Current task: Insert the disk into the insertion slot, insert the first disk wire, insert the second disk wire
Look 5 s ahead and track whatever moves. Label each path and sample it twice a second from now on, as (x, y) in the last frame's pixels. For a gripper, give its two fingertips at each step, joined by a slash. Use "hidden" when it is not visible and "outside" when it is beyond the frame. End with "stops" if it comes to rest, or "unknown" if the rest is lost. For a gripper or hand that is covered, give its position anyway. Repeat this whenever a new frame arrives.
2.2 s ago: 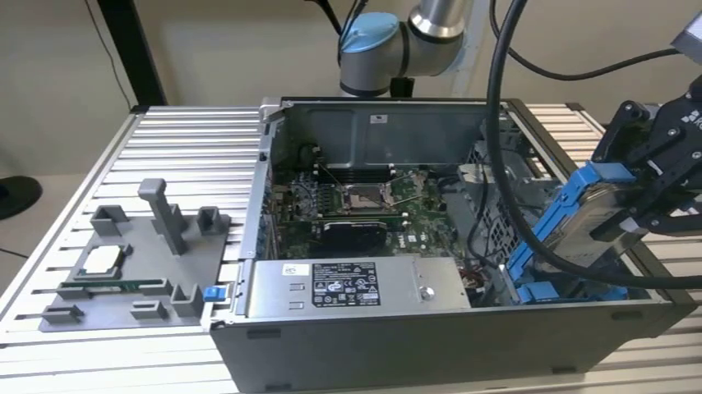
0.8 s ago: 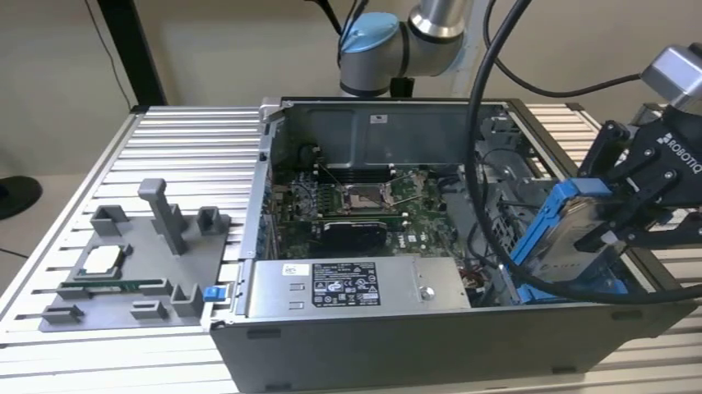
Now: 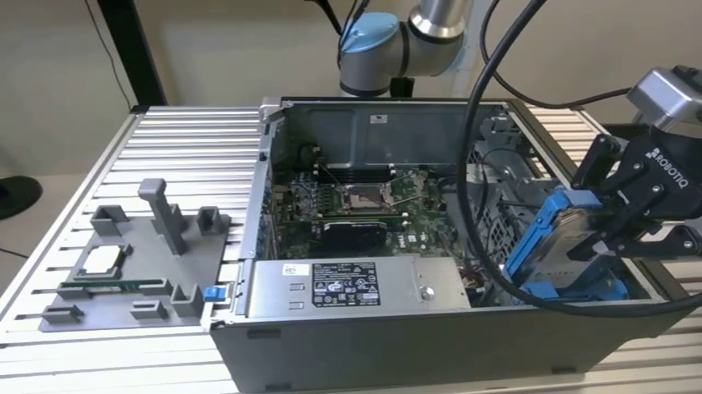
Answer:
hard disk in blue caddy: (567, 243) (567, 244) (546, 276) (537, 288) stops
gripper: (570, 243)/(570, 243) (569, 245)/(569, 245) (559, 205)/(601, 276) (566, 194)/(611, 265) (565, 189)/(610, 260) (549, 189)/(592, 260) (545, 183)/(588, 254) (551, 182)/(595, 252) (558, 181)/(604, 250) (553, 178)/(598, 246) (547, 178)/(591, 244)

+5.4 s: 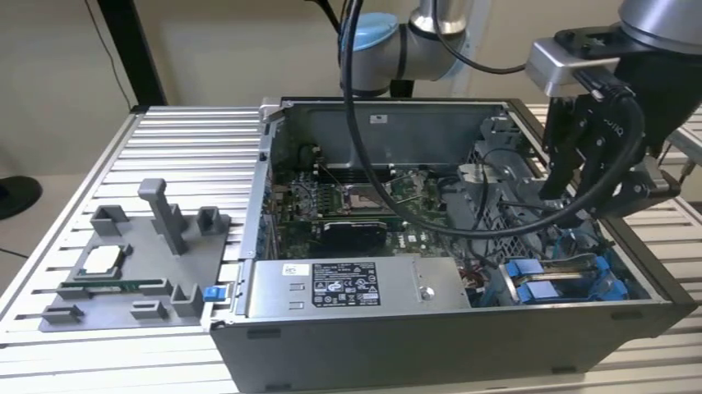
gripper: (542, 174)/(587, 236) (541, 175)/(585, 235) (540, 179)/(585, 239) (538, 181)/(582, 241) (538, 182)/(581, 242) (538, 182)/(580, 242) (538, 182)/(579, 242) (538, 182)/(578, 242) (537, 180)/(577, 241) (537, 179)/(575, 240) (549, 215)/(549, 215)

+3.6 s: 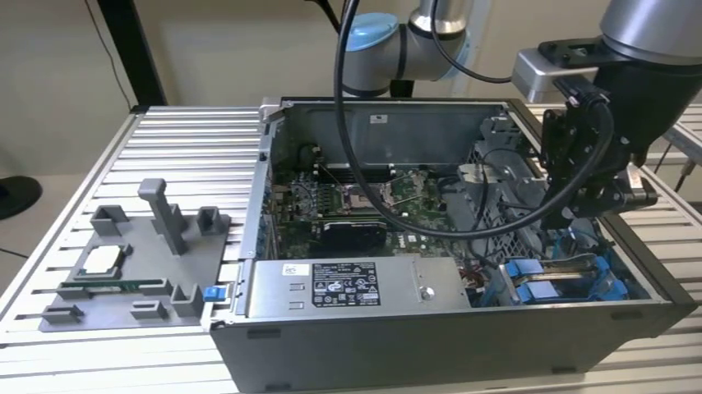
gripper: (538, 182)/(578, 242) (537, 180)/(576, 240) (537, 179)/(575, 240) (549, 215)/(549, 215) (549, 215)/(549, 215) (549, 215)/(549, 215) (552, 215)/(552, 215) (556, 215)/(556, 215) (560, 215)/(560, 215) stops

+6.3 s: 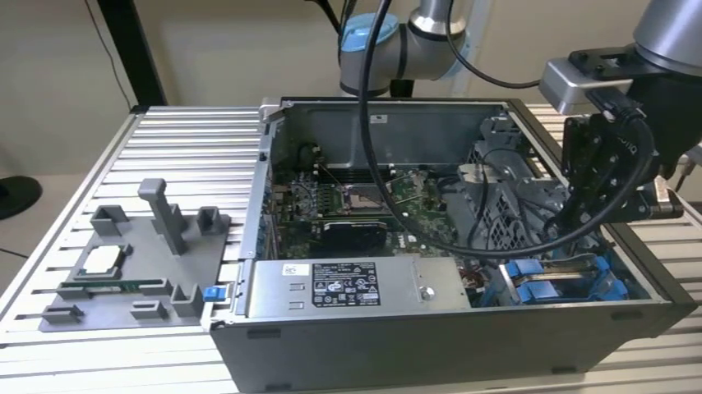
gripper: (569, 223)/(569, 223) (574, 229)/(574, 229) (579, 235)/(579, 235) stops

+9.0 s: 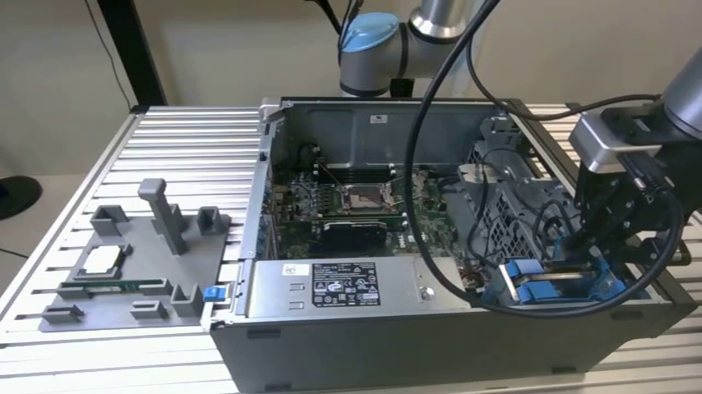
gripper: (578, 251)/(578, 251) (577, 252)/(577, 252) (578, 252)/(578, 252) (578, 251)/(578, 251) (578, 252)/(578, 252) (578, 253)/(578, 253) (576, 255)/(576, 255) (574, 258)/(574, 258) (565, 217)/(603, 284) (575, 203)/(616, 270) (578, 197)/(621, 265)

